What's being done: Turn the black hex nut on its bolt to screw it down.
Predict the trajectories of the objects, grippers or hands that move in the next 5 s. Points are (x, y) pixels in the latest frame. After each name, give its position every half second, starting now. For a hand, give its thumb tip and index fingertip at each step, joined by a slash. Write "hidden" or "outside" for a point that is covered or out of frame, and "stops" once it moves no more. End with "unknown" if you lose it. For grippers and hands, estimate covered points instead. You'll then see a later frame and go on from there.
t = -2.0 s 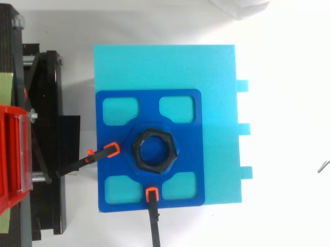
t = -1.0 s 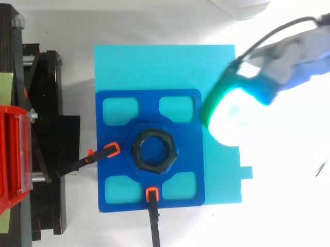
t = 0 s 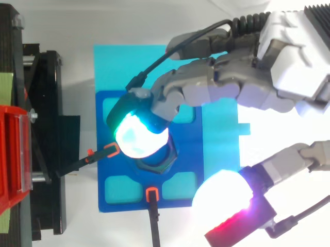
five-fingered robot hand: (204, 229)/(131, 145) (182, 232)/(125, 157) (160, 234)/(119, 169) (133, 246)/(94, 189) (131, 246)/(94, 207) (142, 246)/(106, 219) (148, 244)/(108, 209) (154, 241)/(111, 199) (158, 233)/(115, 190) (163, 224)/(120, 181) (168, 207)/(122, 167)

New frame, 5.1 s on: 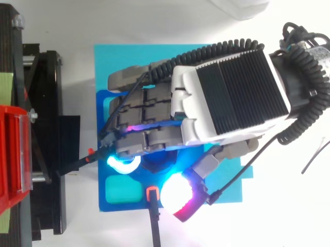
five-fingered robot hand: (169, 204)/(123, 165) (172, 180)/(124, 144) (172, 176)/(123, 139) (163, 187)/(111, 147) (148, 219)/(102, 182) (150, 219)/(106, 183) (155, 226)/(110, 192) (160, 223)/(117, 188) (168, 209)/(123, 176) (174, 200)/(124, 171) (176, 193)/(124, 163)

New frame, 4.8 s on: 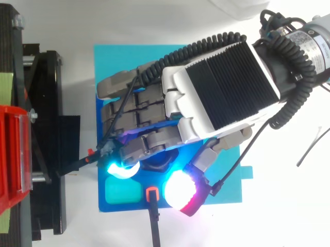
five-fingered robot hand: (174, 200)/(123, 170) (179, 183)/(125, 154) (181, 181)/(126, 152) (181, 189)/(124, 158) (168, 209)/(114, 176) (149, 227)/(101, 192) (158, 207)/(110, 175) (166, 190)/(116, 160) (175, 174)/(125, 145) (184, 158)/(134, 130) (163, 200)/(112, 170)

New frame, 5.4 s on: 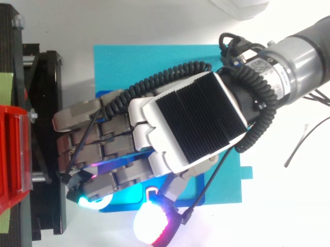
five-fingered robot hand: (146, 234)/(95, 202) (149, 238)/(96, 208) (158, 230)/(105, 201) (167, 219)/(113, 190) (173, 208)/(119, 180) (180, 194)/(123, 168) (188, 172)/(127, 151) (197, 161)/(130, 141) (199, 177)/(127, 155) (174, 237)/(103, 221) (164, 246)/(98, 239)

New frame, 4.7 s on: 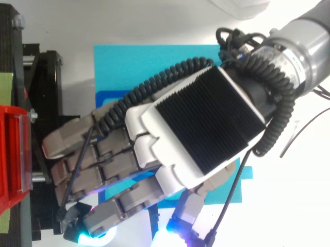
five-fingered robot hand: (164, 246)/(96, 238) (164, 246)/(100, 240) (168, 233)/(109, 213) (174, 218)/(119, 192) (185, 204)/(129, 180) (190, 197)/(130, 175) (194, 189)/(131, 169) (200, 180)/(133, 163) (202, 187)/(132, 170) (204, 194)/(131, 177) (204, 202)/(130, 184)

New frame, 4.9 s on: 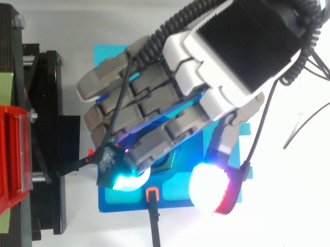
five-fingered robot hand: (206, 200)/(130, 183) (195, 211)/(128, 190) (184, 222)/(125, 198) (184, 215)/(128, 191) (188, 203)/(132, 180) (191, 201)/(134, 179) (188, 232)/(127, 212) (185, 237)/(124, 217) (178, 229)/(120, 209) (183, 219)/(125, 200) (188, 209)/(130, 191)

